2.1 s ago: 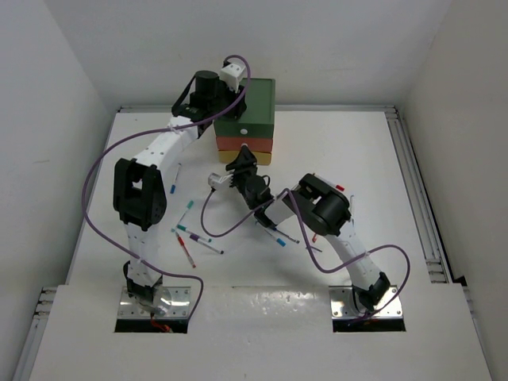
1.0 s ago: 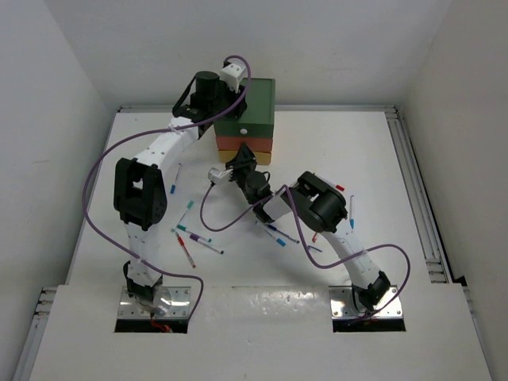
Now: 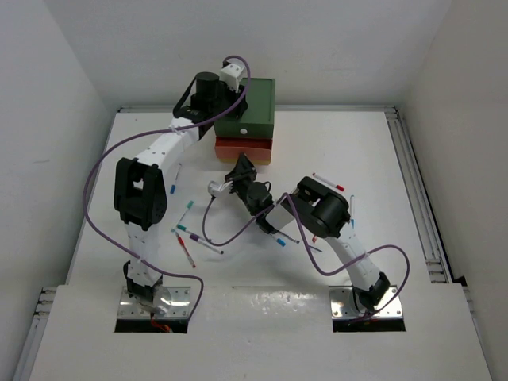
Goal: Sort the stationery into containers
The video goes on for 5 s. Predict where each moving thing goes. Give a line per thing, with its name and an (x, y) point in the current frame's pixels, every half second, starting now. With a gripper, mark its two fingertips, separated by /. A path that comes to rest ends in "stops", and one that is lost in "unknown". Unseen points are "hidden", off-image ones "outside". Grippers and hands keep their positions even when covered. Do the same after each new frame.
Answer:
orange drawer: (244, 141) (242, 151) (243, 156) stops
robot's left gripper: (238, 102)/(248, 107) (240, 102)/(250, 107) (240, 103)/(250, 108) (241, 104)/(251, 109) (242, 104)/(252, 110) (243, 105)/(254, 111) (240, 105)/(254, 112) (166, 100)/(184, 104) (161, 162)/(173, 164) (175, 181)/(184, 182) (173, 175)/(182, 177)
robot's right gripper: (240, 157)/(241, 154) (239, 170)/(239, 168) (240, 177)/(240, 174) (241, 185)/(241, 178) (242, 192)/(241, 179) (240, 190)/(239, 177) (231, 172)/(235, 160) (292, 145)/(311, 133) (338, 159)/(362, 150) (348, 171)/(370, 167) (346, 174)/(367, 171)

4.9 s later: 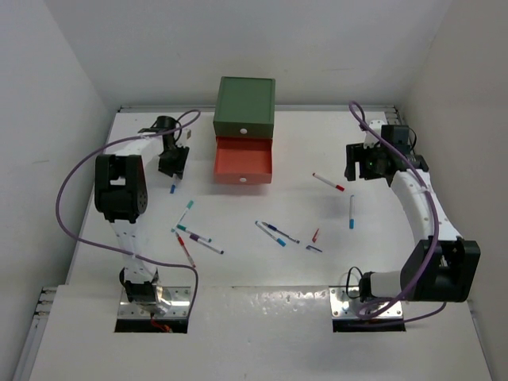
blue-capped marker: (175, 179) (175, 179) (172, 185) hidden hidden (242, 167) hidden hidden hidden hidden hidden
red-capped marker: (329, 182) (329, 182) (329, 182) (329, 182) (329, 182) (329, 182) (329, 182) (329, 182) (329, 182) (327, 188) (312, 180)
robot's left gripper: (173, 177)/(182, 178) (173, 180)/(179, 182) (170, 186)/(173, 187) (188, 136)/(191, 139) (237, 158)/(237, 161) (241, 152)/(241, 158) (245, 134)/(246, 144) (245, 126)/(247, 137) (237, 128)/(240, 138) (239, 137)/(249, 151) (260, 158)/(270, 167)
robot's right gripper: (346, 174)/(368, 171) (345, 174)/(367, 172) (344, 175)/(364, 173) (345, 180)/(364, 179) (344, 182)/(363, 182) (336, 178)/(351, 177) (324, 184)/(337, 180) (325, 176)/(333, 172) (325, 182)/(332, 178) (329, 186)/(329, 186) (315, 169)/(316, 169)

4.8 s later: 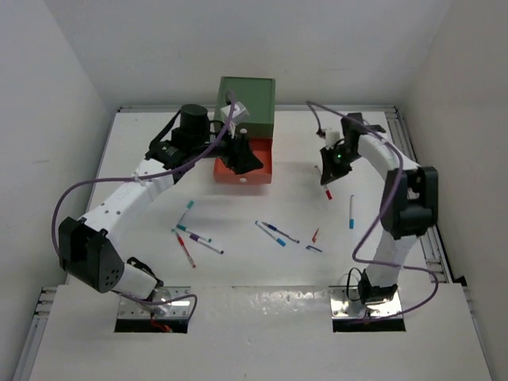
red-capped marker: (324, 183) (294, 177) (288, 171) (284, 166) (249, 144) (238, 161) (239, 167) stops
light-blue-capped marker: (352, 212) (352, 212) (352, 212) (352, 212) (352, 212) (352, 212) (352, 212) (352, 212) (351, 210) (325, 183) (293, 166)
robot's left gripper: (254, 153)/(263, 165) (276, 140)/(284, 145) (283, 144)/(290, 149) (287, 147)/(288, 148) (256, 124)/(257, 127) (253, 159)/(253, 163) (255, 146)/(254, 161) (253, 102)/(264, 128) (245, 112)/(259, 135) (251, 153)/(262, 163) (278, 149)/(283, 155)
robot's right gripper: (323, 183)/(324, 183) (293, 177)/(293, 176) (286, 169)/(286, 169) (281, 166)/(283, 164) (311, 161)/(320, 161) (329, 182)/(338, 184) (342, 202)/(352, 205) (350, 216)/(358, 216) (350, 219)/(354, 220) (332, 192)/(333, 192) (287, 177)/(288, 176)

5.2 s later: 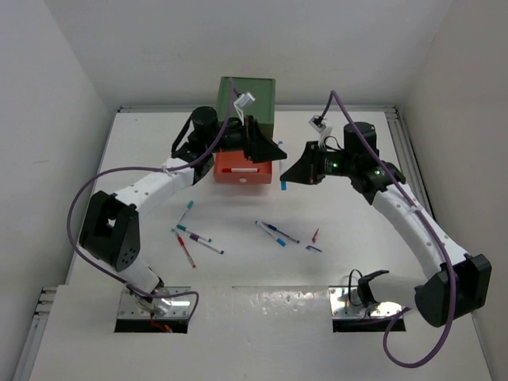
light-blue-capped marker: (282, 166) (269, 150) (243, 150) (235, 156) (237, 161) stops
light-blue-capped marker: (271, 233) (271, 233) (271, 233) (271, 233) (271, 233) (271, 233) (271, 233) (270, 233) (263, 218) (255, 204) (240, 176)
robot's left gripper: (282, 149)/(287, 155) (277, 141)/(278, 142) (244, 131)/(246, 134) (246, 147)/(248, 156) (243, 115)/(251, 130) (181, 98)/(201, 107) (176, 114)/(197, 121) (176, 116)/(196, 122) (173, 117)/(195, 123) (187, 150)/(205, 156) (211, 153)/(221, 159)
robot's right gripper: (282, 176)/(282, 176) (281, 176)/(288, 174) (298, 187)/(305, 186) (298, 192)/(306, 190) (302, 214)/(306, 211) (281, 240)/(285, 237) (271, 239)/(276, 233) (274, 241)/(279, 236) (274, 237)/(275, 236) (268, 227)/(269, 226) (245, 184)/(246, 183)

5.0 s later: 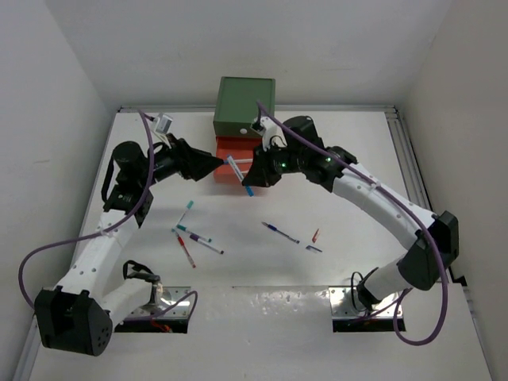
light-blue-capped marker: (240, 175) (226, 173) (238, 141) (245, 144) (244, 163) (243, 164) hidden hidden hidden hidden hidden
turquoise-capped marker: (183, 217) (183, 217) (183, 217) (183, 217) (183, 217) (183, 217) (183, 217) (183, 217) (184, 205) (186, 178) (188, 151)
robot's left gripper: (212, 155)/(223, 160) (229, 157)/(234, 158) (238, 123)/(240, 125) (267, 155)/(268, 159) (253, 152)/(253, 157) (254, 138)/(257, 149) (176, 162)/(189, 172) (177, 210)/(190, 216) (184, 209)/(190, 211) (179, 205)/(181, 206) (179, 136)/(181, 137)
robot's right gripper: (244, 181)/(244, 181) (232, 173)/(233, 172) (265, 164)/(271, 162) (315, 164)/(322, 165) (314, 175)/(321, 176) (308, 179)/(315, 179) (300, 186)/(308, 183) (301, 188)/(310, 184) (302, 188)/(311, 185) (293, 181)/(309, 174) (244, 163)/(255, 157)

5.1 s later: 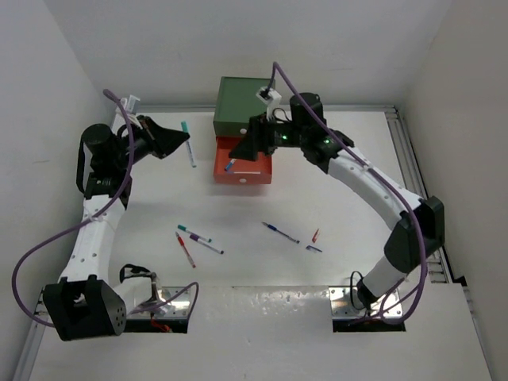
turquoise-capped marker: (189, 144) (202, 144) (215, 147) (248, 149) (246, 160) stops
green-capped marker: (194, 233) (194, 233) (194, 233) (194, 233) (194, 233) (194, 233) (194, 233) (194, 233) (195, 232) (197, 229) (223, 161)
robot's left gripper: (186, 133)/(187, 134) (200, 134)/(201, 134) (198, 135)/(206, 137) (176, 136)/(187, 143) (174, 155)/(185, 163) (174, 180)/(181, 194) (186, 223)/(185, 231) (190, 224)/(188, 230) (191, 225)/(189, 231) (190, 226)/(189, 228) (214, 158)/(213, 162)
robot's right gripper: (229, 154)/(240, 148) (203, 154)/(213, 148) (207, 152)/(208, 151) (250, 150)/(250, 147) (247, 161)/(247, 158) (248, 165)/(246, 156) (260, 140)/(265, 131) (270, 155)/(275, 149) (273, 153)/(279, 147) stops

